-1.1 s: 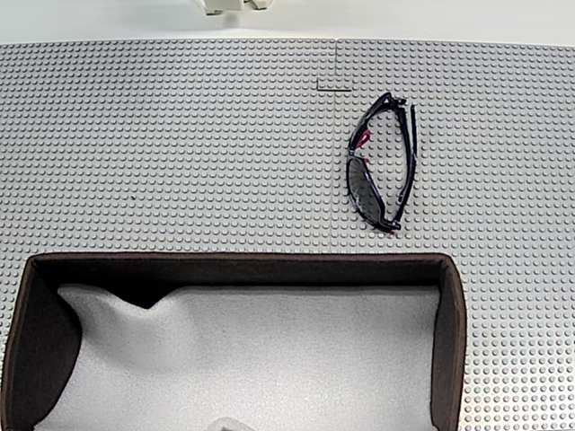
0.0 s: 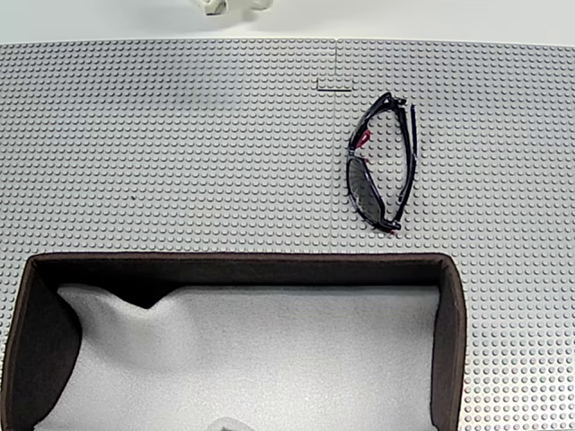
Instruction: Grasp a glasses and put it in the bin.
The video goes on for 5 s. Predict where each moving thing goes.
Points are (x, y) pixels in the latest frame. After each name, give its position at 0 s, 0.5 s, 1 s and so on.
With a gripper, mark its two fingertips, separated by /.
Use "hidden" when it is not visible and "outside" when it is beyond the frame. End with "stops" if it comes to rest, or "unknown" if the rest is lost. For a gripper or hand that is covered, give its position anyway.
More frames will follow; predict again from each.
black sunglasses with pink accents: (382, 163) (382, 163) (382, 163) (382, 163) (385, 160) (401, 150) (422, 139) (429, 133) (389, 182) (332, 286) (303, 356)
white robot gripper: outside (286, 27)/(295, 24) (324, 49)/(348, 47) (336, 87)/(392, 75) (347, 116)/(398, 108) (360, 134)/(376, 129) (365, 131)/(376, 127) (352, 115)/(364, 109) (307, 151)/(324, 152) (261, 233)/(289, 233) (228, 275)/(282, 264)

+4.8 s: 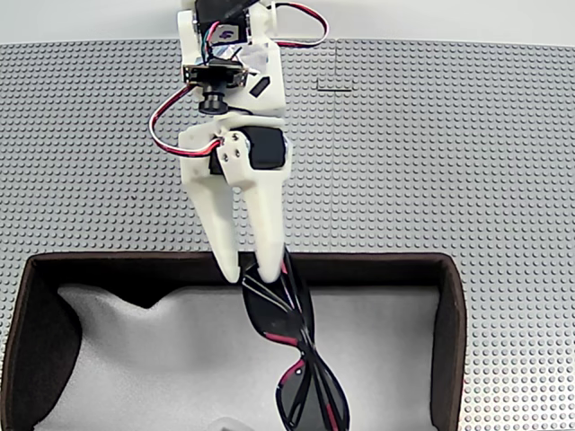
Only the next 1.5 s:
black sunglasses with pink accents: (297, 348) (311, 366) stops
white robot gripper: (233, 282)/(269, 282) (221, 264)/(301, 237) (127, 127)/(135, 124) outside

